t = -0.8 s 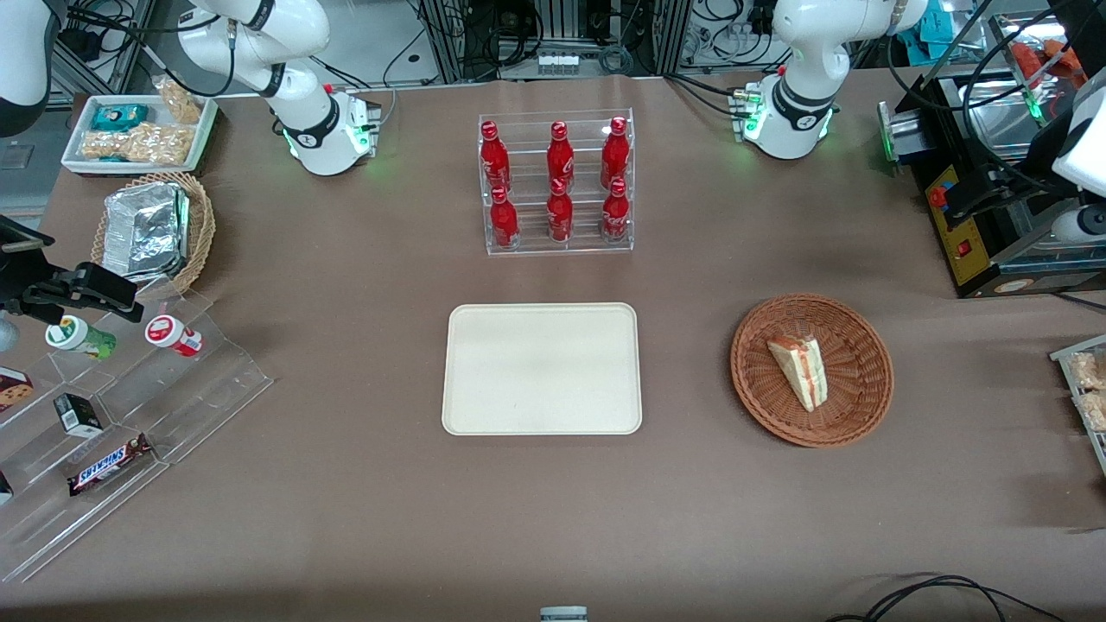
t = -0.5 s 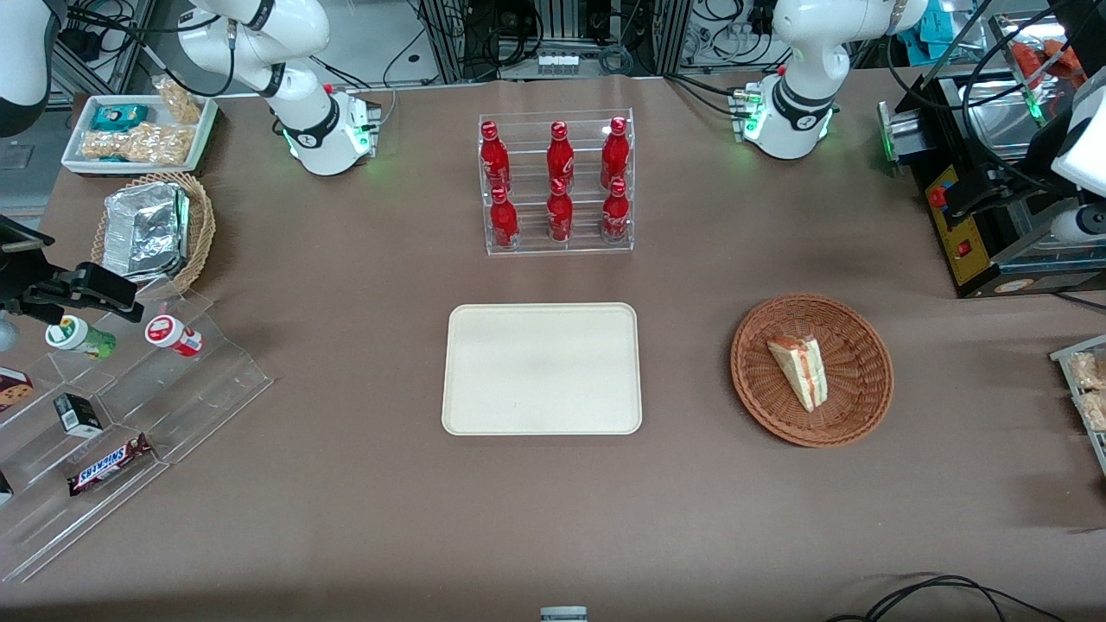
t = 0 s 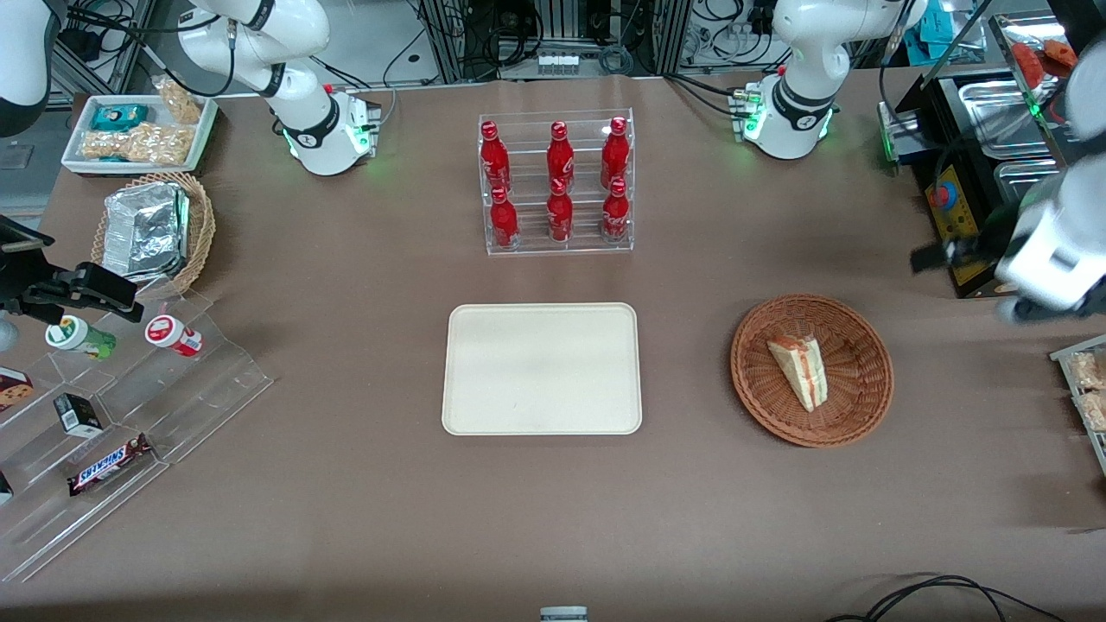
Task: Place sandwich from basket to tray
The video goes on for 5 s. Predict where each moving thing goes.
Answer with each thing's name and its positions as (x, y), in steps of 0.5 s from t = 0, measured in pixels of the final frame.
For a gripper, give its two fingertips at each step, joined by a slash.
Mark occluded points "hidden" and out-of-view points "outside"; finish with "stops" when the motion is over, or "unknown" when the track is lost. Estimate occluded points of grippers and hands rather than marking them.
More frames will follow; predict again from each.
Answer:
wedge sandwich: (800, 371) (800, 371) (800, 371) (800, 371) (801, 371) (775, 372) (724, 374) (663, 377) (597, 380) (554, 382) (555, 382)
gripper: (919, 264)/(986, 252) (863, 358)/(907, 329) (806, 363)/(843, 334) (775, 357)/(812, 332) (782, 359)/(817, 333) (795, 356)/(807, 346) (753, 355)/(762, 351) (592, 341)/(600, 340) (553, 362)/(566, 360) (550, 384)/(597, 369) (657, 355)/(720, 343)

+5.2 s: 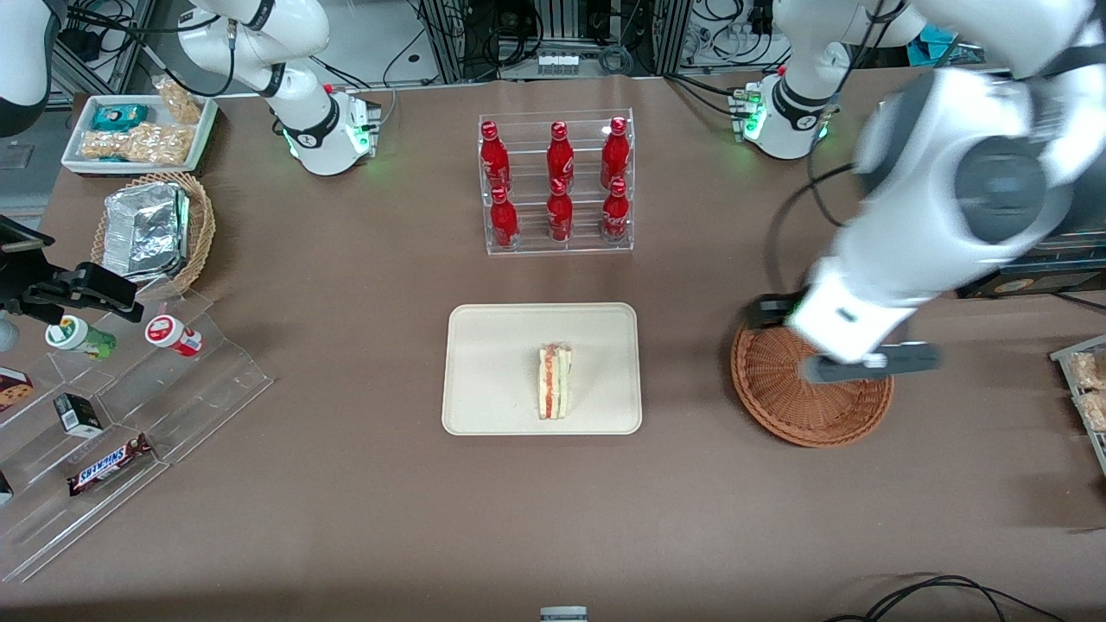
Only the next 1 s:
gripper: (757, 328)/(824, 320) (908, 287)/(975, 278) (924, 245)/(991, 234)

